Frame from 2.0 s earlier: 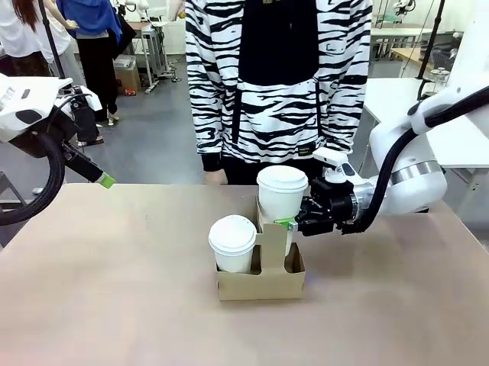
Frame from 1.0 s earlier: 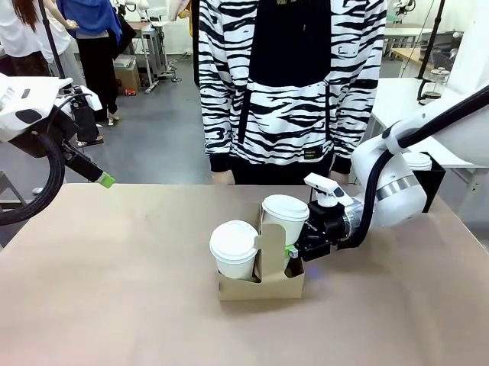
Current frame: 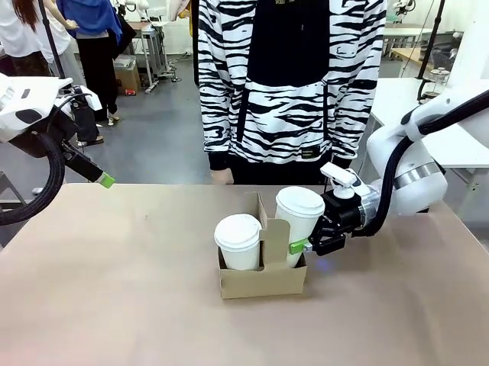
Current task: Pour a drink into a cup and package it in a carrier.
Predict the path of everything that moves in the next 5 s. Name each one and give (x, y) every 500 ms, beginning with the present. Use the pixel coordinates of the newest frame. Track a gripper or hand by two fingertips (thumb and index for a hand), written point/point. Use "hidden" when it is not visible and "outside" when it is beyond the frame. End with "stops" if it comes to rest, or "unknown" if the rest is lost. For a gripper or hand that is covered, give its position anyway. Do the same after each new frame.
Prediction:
white lidded paper cup: (296, 226) (292, 235) (288, 244) (287, 246) (287, 246) (287, 246) (287, 246) (287, 246) (287, 246) (287, 246) (288, 226)
white lidded paper cup: (239, 249) (239, 249) (238, 249) (238, 249) (238, 249) (238, 249) (238, 249) (238, 249) (238, 249) (238, 249) (241, 226)
brown cardboard cup carrier: (262, 257) (262, 257) (262, 257) (262, 257) (262, 257) (262, 257) (262, 257) (262, 257) (262, 257) (262, 256) (261, 236)
hand on the left: (231, 185)/(227, 193) (231, 185)/(227, 193) (231, 185)/(226, 193) (231, 185)/(226, 193) (231, 185)/(225, 193) (231, 185)/(226, 193) (235, 176)/(230, 184) (240, 164)/(235, 172) (247, 169)/(243, 178) (260, 197)/(256, 210) (273, 188)/(270, 202)
hand on the right: (329, 185)/(333, 191) (328, 185)/(332, 191) (326, 184)/(330, 190) (324, 183)/(328, 189) (324, 182)/(328, 189) (324, 182)/(329, 189) (323, 183)/(328, 190) (323, 183)/(327, 190) (319, 180)/(323, 187) (310, 171)/(311, 177) (296, 160)/(297, 165)
robot's right gripper: (271, 228)/(290, 248) (268, 239)/(287, 260) (270, 239)/(292, 263) (284, 229)/(304, 255) (338, 215)/(349, 234) (390, 208)/(386, 221) (393, 204)/(387, 217) stops

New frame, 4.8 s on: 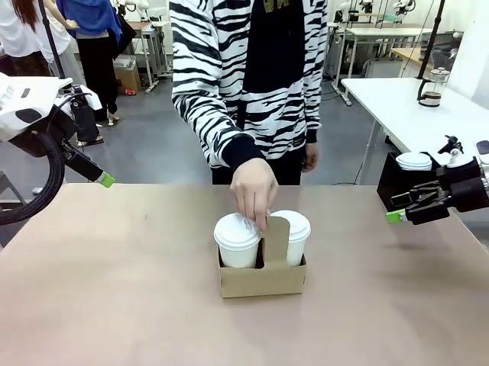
white lidded paper cup: (287, 246) (291, 188) (311, 114) (357, 93) (418, 90) (444, 89) (452, 92) stops
white lidded paper cup: (238, 249) (254, 188) (310, 119) (364, 96) (392, 91) (426, 92) (437, 94) stops
brown cardboard cup carrier: (262, 256) (269, 199) (311, 127) (359, 102) (405, 95) (436, 94) (444, 96) stops
hand on the left: (268, 214)/(263, 230) (286, 147)/(285, 158) (327, 83)/(329, 91) (370, 65)/(368, 71) (414, 61)/(413, 68) (447, 63)/(450, 68) (457, 68)/(459, 74) (442, 72)/(441, 77) (352, 111)/(348, 116) (280, 141)/(275, 147) (249, 152)/(245, 159)
hand on the right: (304, 165)/(305, 172) (288, 154)/(289, 159) outside outside outside outside outside outside (333, 120)/(335, 126) (327, 125)/(328, 131) (316, 135)/(316, 141)

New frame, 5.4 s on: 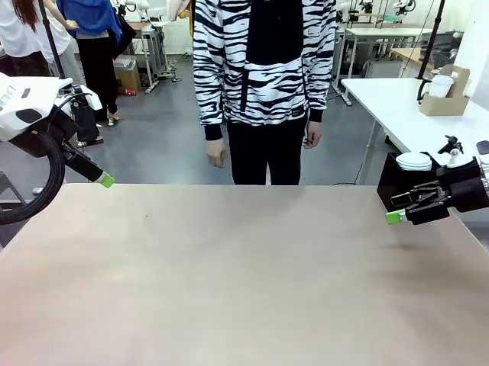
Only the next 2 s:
hand on the left: (225, 160)/(222, 168) (230, 169)/(229, 177) (231, 175)/(230, 182) (229, 178)/(227, 184) (228, 181)/(224, 187)
hand on the right: (307, 143)/(306, 148) (317, 167)/(314, 173) (322, 178)/(320, 184) (323, 180)/(324, 186) (325, 182)/(327, 188)

